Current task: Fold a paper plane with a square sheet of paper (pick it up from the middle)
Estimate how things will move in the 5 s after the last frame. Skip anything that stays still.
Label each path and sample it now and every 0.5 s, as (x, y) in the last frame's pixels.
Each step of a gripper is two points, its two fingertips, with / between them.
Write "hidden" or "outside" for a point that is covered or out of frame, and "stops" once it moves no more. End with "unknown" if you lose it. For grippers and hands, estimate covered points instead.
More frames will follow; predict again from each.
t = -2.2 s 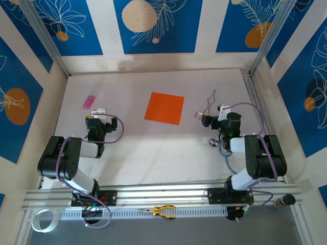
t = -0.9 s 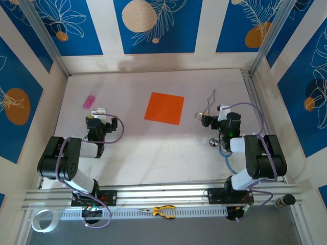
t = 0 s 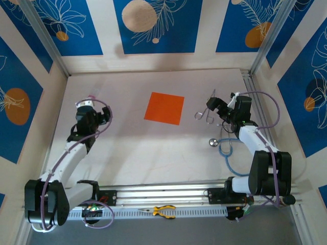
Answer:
orange square paper sheet: (165, 108) (165, 108) (165, 108) (165, 108) (163, 111) (154, 121) (150, 129) (146, 135) (146, 135) (147, 135) (151, 138)
robot's left gripper: (87, 114)/(105, 109) (117, 111)/(135, 108) (152, 104)/(169, 105) (162, 106)/(177, 107) (160, 113)/(175, 114) (149, 127)/(165, 125) (142, 139)/(160, 136) (136, 124)/(154, 122) (140, 129)/(158, 128) (144, 132)/(161, 133) (150, 138)/(166, 142)
robot's right gripper: (209, 102)/(221, 110) (194, 106)/(205, 114) (193, 108)/(203, 115) (194, 110)/(205, 118) (195, 113)/(206, 121) (193, 117)/(205, 124) (187, 123)/(200, 128) (185, 123)/(202, 124) (185, 123)/(201, 125) (185, 125)/(200, 127) (186, 125)/(201, 127)

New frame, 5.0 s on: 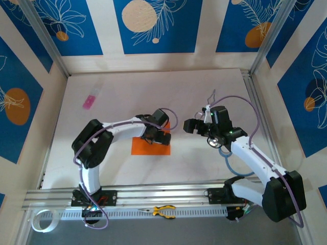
robot's left gripper: (150, 138)/(166, 142) (143, 133)/(160, 136) (143, 135)/(159, 138) (143, 137)/(159, 139) (143, 138)/(160, 138) stops
robot's right gripper: (186, 125)/(201, 127) (183, 127)/(197, 129) (180, 131)/(194, 134) stops

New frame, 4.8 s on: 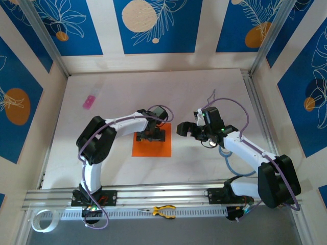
orange square paper sheet: (152, 140) (152, 139) (152, 138) (153, 136) (168, 130) (169, 135) (166, 139) (163, 139) stops
robot's left gripper: (143, 139)/(159, 140) (144, 140)/(159, 140) (147, 139)/(156, 140) (150, 136)/(157, 136) (163, 129)/(169, 128) (163, 135)/(168, 133) (160, 140)/(166, 137) (151, 141)/(161, 137) (150, 141)/(159, 138) stops
robot's right gripper: (178, 131)/(192, 134) (178, 130)/(192, 134) (181, 129)/(196, 133) (188, 126)/(203, 132) (195, 125)/(206, 133) (184, 126)/(194, 133) (174, 126)/(185, 131) (175, 126)/(184, 132) (173, 129)/(180, 133) stops

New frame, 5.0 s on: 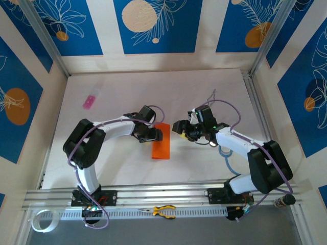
robot's left gripper: (150, 141)/(160, 140) (150, 141)/(160, 140) (150, 141)/(160, 141) (150, 141)/(160, 141) (150, 141)/(160, 141) (150, 141)/(160, 141) (150, 141)/(161, 140) (156, 129)/(159, 128) (162, 133)/(162, 133) (159, 140)/(160, 139) (158, 142)/(158, 142)
robot's right gripper: (172, 130)/(180, 134) (173, 129)/(181, 134) (174, 136)/(176, 137) (166, 138)/(167, 138) (166, 141)/(166, 141) (165, 140)/(165, 140) (166, 141)/(166, 141) (169, 139)/(169, 139) stops

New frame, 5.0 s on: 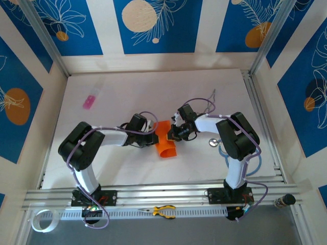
robot's left gripper: (158, 142)/(158, 142) (161, 139)/(161, 139) (159, 148)/(160, 148) (161, 146)/(161, 145) (161, 153)/(161, 153) (159, 156)/(160, 155) (162, 152)/(162, 152) (157, 162)/(157, 162) (159, 137)/(159, 137) stops

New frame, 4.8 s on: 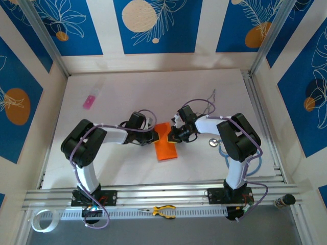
robot's left gripper: (159, 139)/(159, 139) (160, 133)/(160, 133) (159, 135)/(159, 135) (157, 131)/(158, 131) (157, 130)/(157, 129) (154, 126)/(154, 126) (151, 123)/(151, 123) (144, 117)/(145, 117) (159, 132)/(159, 131) (162, 157)/(163, 157) (159, 162)/(160, 162)

